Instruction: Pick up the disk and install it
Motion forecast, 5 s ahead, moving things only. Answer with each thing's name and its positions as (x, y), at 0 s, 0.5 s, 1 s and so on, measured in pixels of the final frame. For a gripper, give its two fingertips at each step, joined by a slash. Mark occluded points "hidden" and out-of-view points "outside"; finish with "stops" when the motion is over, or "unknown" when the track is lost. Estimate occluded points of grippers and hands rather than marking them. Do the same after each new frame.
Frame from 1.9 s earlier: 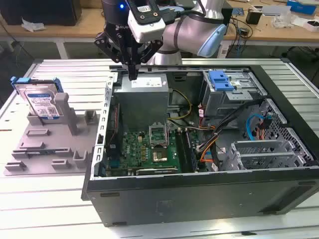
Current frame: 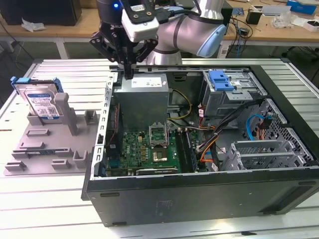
gripper: (130, 76)/(129, 76) (119, 75)/(119, 75) (107, 75)/(106, 75) (97, 74)/(97, 74) (86, 73)/(86, 73) (77, 72)/(77, 72) (69, 70)/(69, 70) (59, 68)/(59, 68) (50, 66)/(50, 66) (40, 64)/(40, 64) (33, 62)/(33, 62)

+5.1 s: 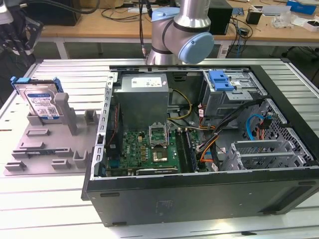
gripper: (32, 62)/(31, 62) (28, 61)/(28, 61) (28, 61)/(28, 60) (28, 60)/(28, 60) (28, 60)/(28, 60) (27, 60)/(27, 60) (27, 61)/(26, 61) (26, 61)/(25, 61) (31, 60)/(19, 61) (32, 59)/(16, 62) (31, 59)/(16, 63)

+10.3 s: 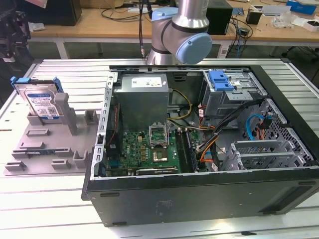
gripper: (28, 59)/(19, 68) (28, 59)/(19, 68) (27, 60)/(19, 69) (25, 61)/(17, 70) (26, 62)/(18, 71) (26, 64)/(18, 73) (26, 65)/(19, 74) (26, 67)/(19, 76) (26, 68)/(19, 77) (26, 69)/(19, 78) (27, 71)/(20, 79)

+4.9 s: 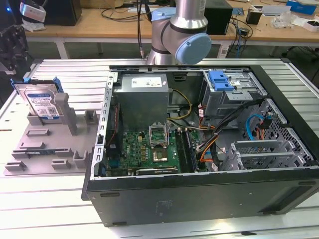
gripper: (26, 70)/(20, 79) (27, 71)/(20, 80) (27, 72)/(21, 81) (28, 73)/(22, 82) (28, 74)/(22, 83) (28, 75)/(22, 84) (28, 76)/(23, 85) (29, 77)/(23, 86) (29, 78)/(24, 87) (30, 79)/(24, 88) (30, 80)/(25, 89)

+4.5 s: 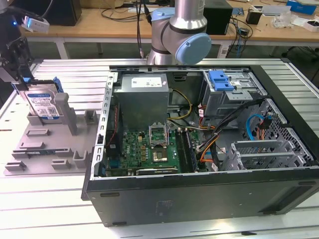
gripper: (30, 79)/(24, 88) (30, 80)/(25, 89) (31, 82)/(26, 91) (31, 82)/(26, 92) (32, 83)/(27, 92) (32, 84)/(27, 93) stops

